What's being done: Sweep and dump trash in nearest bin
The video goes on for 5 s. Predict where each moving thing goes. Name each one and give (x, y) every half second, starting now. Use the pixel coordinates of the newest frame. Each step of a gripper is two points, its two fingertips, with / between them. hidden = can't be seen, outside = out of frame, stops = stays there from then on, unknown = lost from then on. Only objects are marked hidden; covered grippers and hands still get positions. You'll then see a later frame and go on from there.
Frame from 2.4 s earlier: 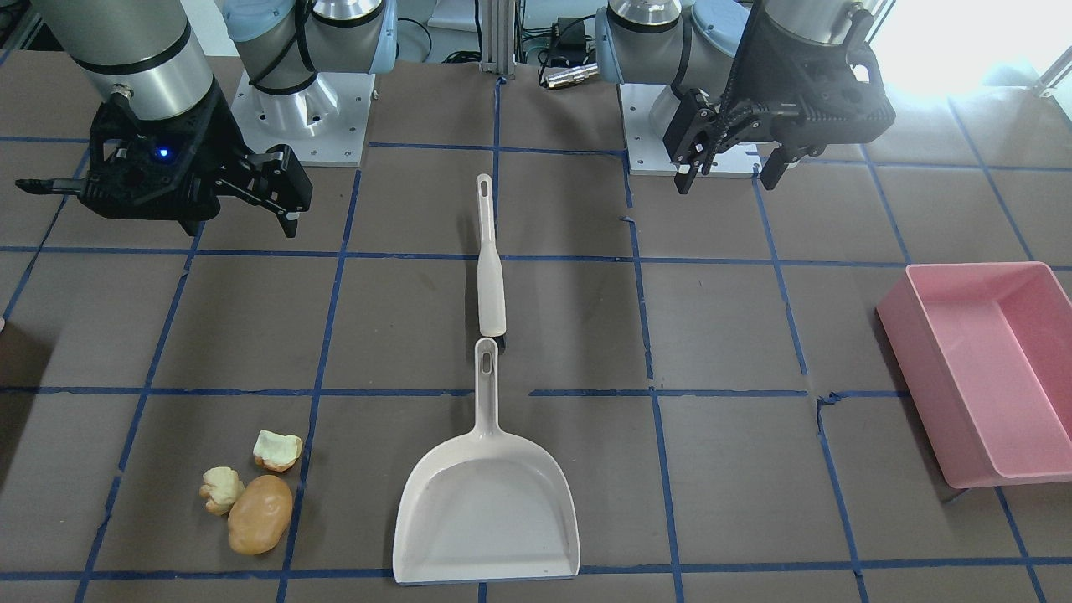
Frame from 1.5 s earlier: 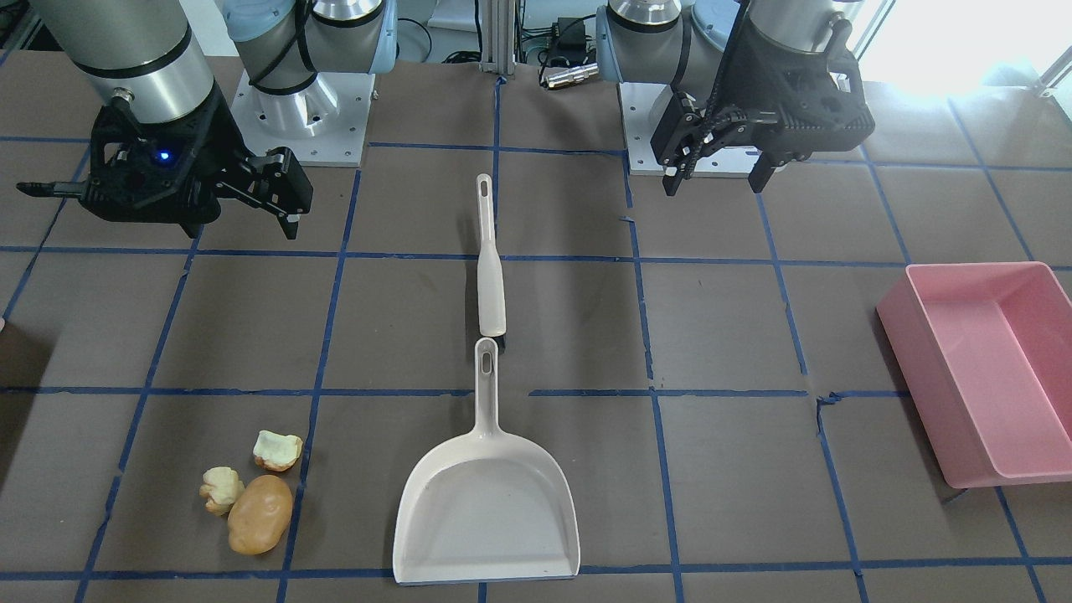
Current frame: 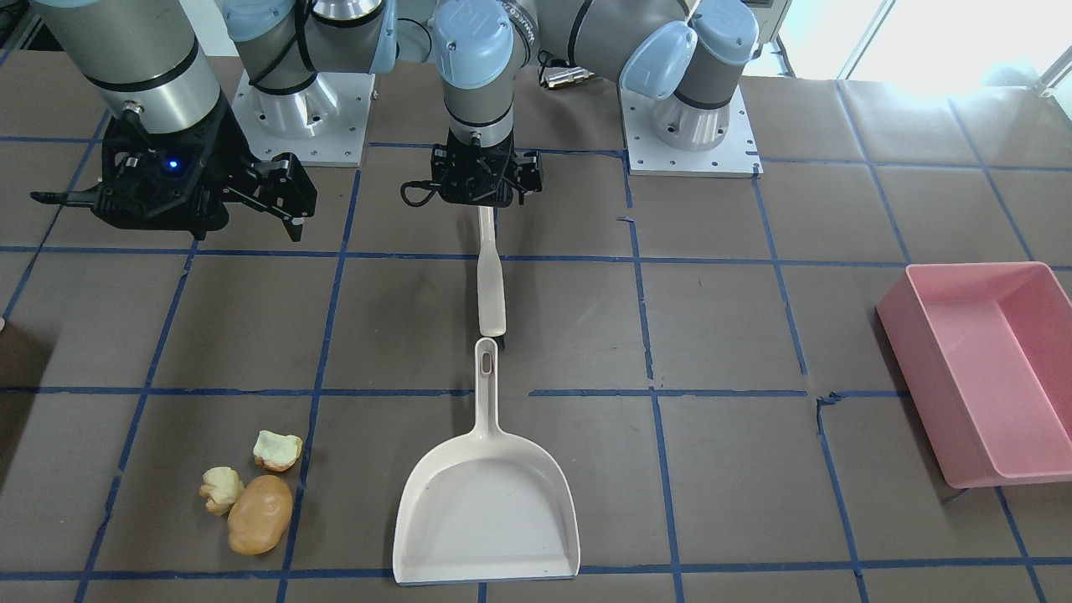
cream hand brush: (489, 271) (489, 271) (489, 271) (481, 271) (476, 270) (494, 255) (512, 241) (580, 247) (687, 269) (700, 261) (701, 249)
robot's left gripper: (520, 200)/(463, 195) (519, 209)/(466, 203) (512, 212)/(462, 207) (507, 213)/(465, 208) (497, 213)/(477, 210) (493, 210)/(478, 208) (514, 179)/(497, 178) (561, 170)/(542, 169) (673, 180)/(650, 178) (705, 172)/(682, 170) (703, 145)/(680, 142)
robot's right gripper: (296, 236)/(208, 234) (301, 237)/(215, 235) (303, 236)/(219, 235) (304, 236)/(219, 234) (304, 238)/(220, 236) (304, 239)/(220, 237) (308, 241)/(225, 240) (310, 245)/(227, 244) (347, 288)/(265, 291) (432, 317)/(355, 321) (496, 377)/(427, 378)

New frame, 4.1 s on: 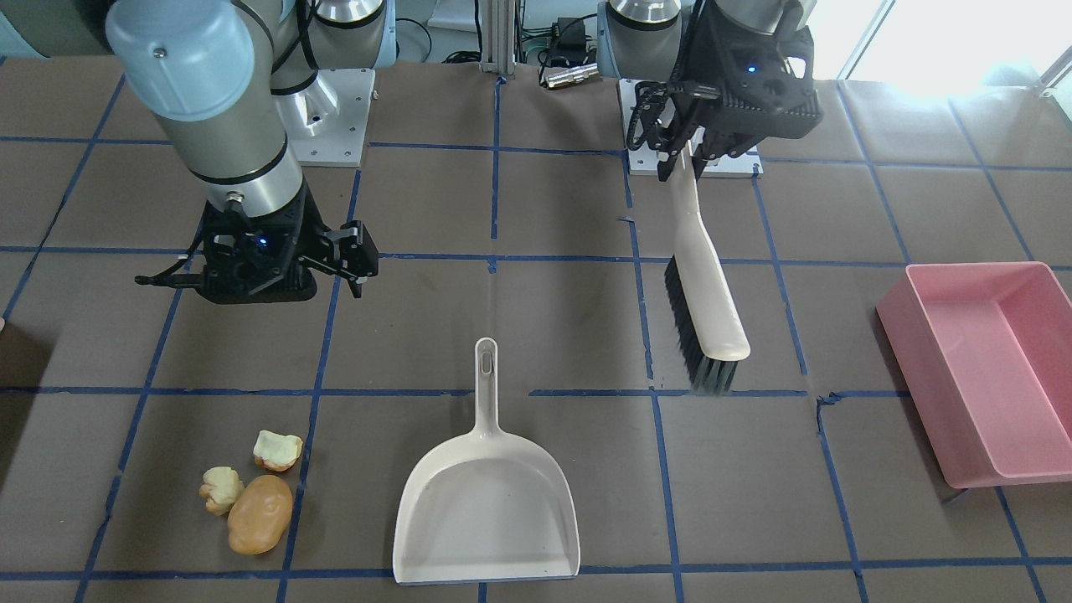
cream hand brush: (699, 271) (700, 259) (701, 247) (701, 238) (697, 236) (693, 235) (693, 232) (699, 227) (700, 226) (648, 249) (563, 287)
cream dustpan: (486, 489) (486, 489) (486, 489) (486, 489) (486, 489) (486, 489) (481, 493) (469, 503) (394, 504) (293, 488) (190, 464)
robot's left gripper: (683, 180)/(659, 178) (705, 170)/(681, 167) (703, 144)/(680, 141) (703, 141)/(680, 138) (703, 140)/(680, 137) (701, 141)/(679, 137) (700, 135)/(677, 131) (698, 130)/(676, 128) (694, 129)/(671, 127) (685, 136)/(662, 135) (617, 163)/(595, 161)
robot's right gripper: (356, 292)/(274, 295) (443, 323)/(367, 326) (499, 380)/(430, 381) (519, 375)/(454, 377) (519, 368)/(459, 368) (514, 370)/(467, 370) (498, 375)/(476, 375) (485, 380)/(462, 381) (406, 371)/(380, 375) (265, 354)/(237, 362) (108, 349)/(78, 363)

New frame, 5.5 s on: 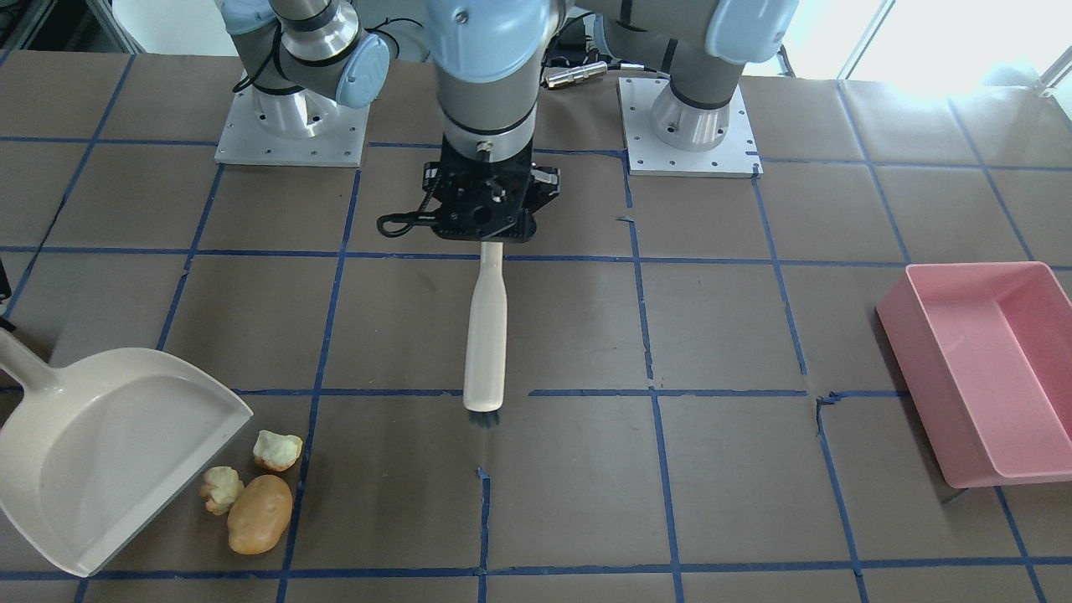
cream hand brush: (486, 322) (420, 362) (354, 401) (319, 421) (316, 419) (314, 416) (296, 416) (270, 417) (245, 418) (204, 398) (194, 406)
cream dustpan: (97, 442) (100, 435) (102, 428) (107, 428) (114, 437) (120, 446) stops
brown potato: (260, 514) (260, 514) (260, 514) (260, 514) (260, 514) (261, 514) (254, 521) (243, 532) (232, 542) stops
pale bread chunk: (278, 449) (278, 449) (278, 449) (278, 449) (278, 449) (278, 449) (264, 450) (243, 452) (222, 453) (173, 457) (139, 459)
pale bread chunk: (221, 489) (221, 489) (221, 489) (221, 489) (220, 490) (220, 491) (213, 493) (205, 497) (196, 501) (206, 498) (217, 495)
robot's left gripper: (507, 218)/(485, 217) (411, 260)/(391, 259) (359, 312)/(340, 313) (323, 337)/(303, 340) (304, 336)/(286, 342) (297, 331)/(279, 337) (295, 333)/(277, 339) (282, 346)/(263, 349) (274, 346)/(255, 347) (252, 323)/(234, 319) (236, 299)/(219, 293)
robot's right gripper: (6, 331)/outside outside outside outside outside stops

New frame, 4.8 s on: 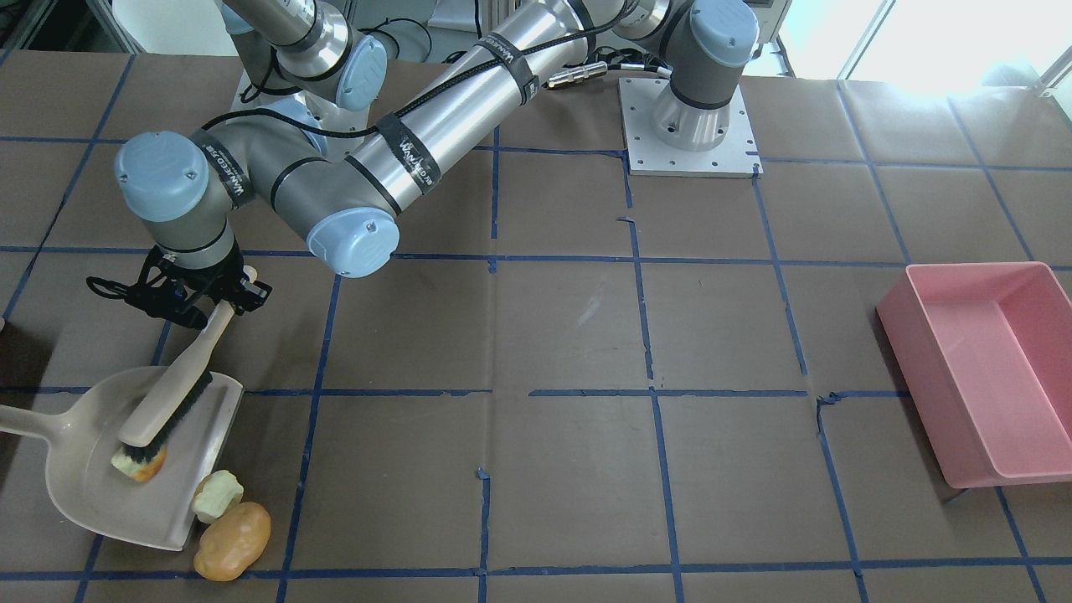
cream hand brush: (179, 380) (210, 432) (240, 484) (271, 535) (248, 507) (220, 473) (203, 445) (200, 426) (300, 368) (405, 319) (475, 292)
cream dustpan: (122, 452) (122, 454) (122, 457) (122, 459) (124, 463) (125, 467) (126, 469) (127, 469) (127, 469) (108, 475) (71, 474)
brown potato: (233, 541) (232, 541) (231, 541) (230, 541) (194, 523) (155, 503) (131, 492) (128, 494) (128, 494) (104, 501) (72, 509)
pale bread chunk: (139, 459) (140, 458) (140, 458) (141, 457) (133, 453) (124, 448) (117, 446) (113, 448) (113, 449) (96, 451) (74, 454)
pale bread chunk: (218, 494) (216, 496) (214, 497) (213, 499) (199, 476) (183, 450) (174, 435) (173, 433) (175, 433) (159, 439) (137, 446)
robot's left gripper: (243, 310)/(226, 304) (233, 289)/(214, 284) (280, 363)/(258, 361) (324, 437)/(303, 433) (346, 462)/(328, 456) (308, 423)/(290, 417) (252, 366)/(235, 360) (240, 340)/(221, 335) (329, 295)/(310, 291) (453, 228)/(437, 226) (484, 219)/(468, 218)

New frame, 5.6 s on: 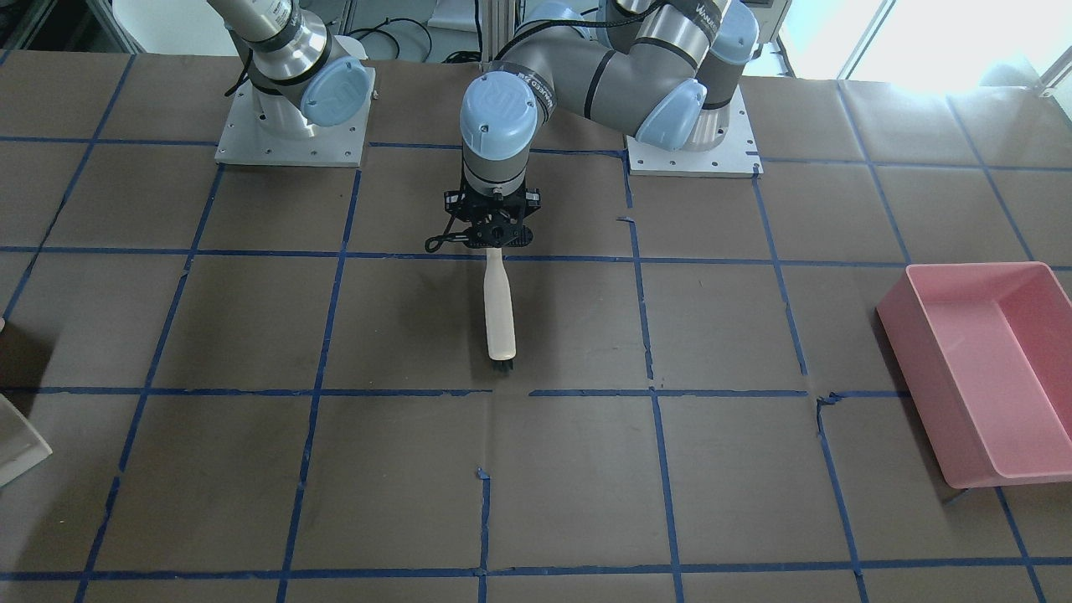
robot's left gripper: (499, 224)/(483, 224) (500, 224)/(485, 224) (500, 231)/(485, 231) (500, 232)/(485, 232) (510, 233)/(477, 232) (514, 233)/(475, 232) (517, 231)/(462, 229) (537, 215)/(471, 214) (652, 206)/(572, 202) (682, 226)/(603, 216) (704, 230)/(624, 223)

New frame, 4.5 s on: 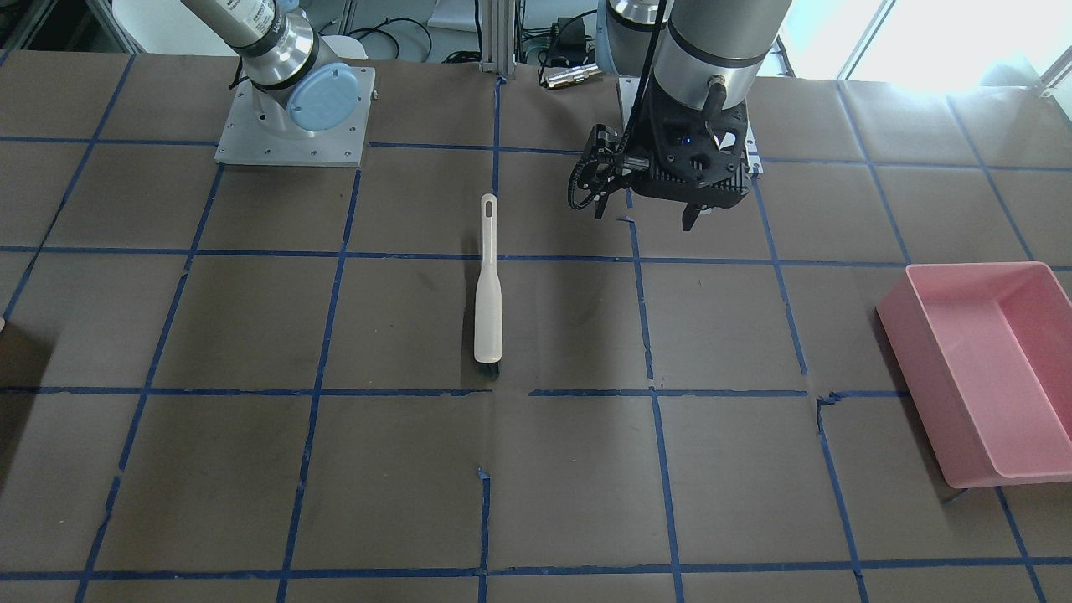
cream dustpan: hidden hidden hidden hidden (76, 517) (215, 525) (330, 529) (410, 527) (489, 526) (498, 526) (499, 526)
robot's left gripper: (681, 225)/(601, 215) (703, 230)/(623, 223) (714, 225)/(633, 219) (719, 210)/(637, 204) stops
robot's right gripper: outside outside outside outside outside (148, 398)/(114, 413) (304, 403)/(275, 412) (427, 397)/(402, 402) (483, 401)/(459, 404) (494, 403)/(471, 406) (495, 404)/(467, 407)

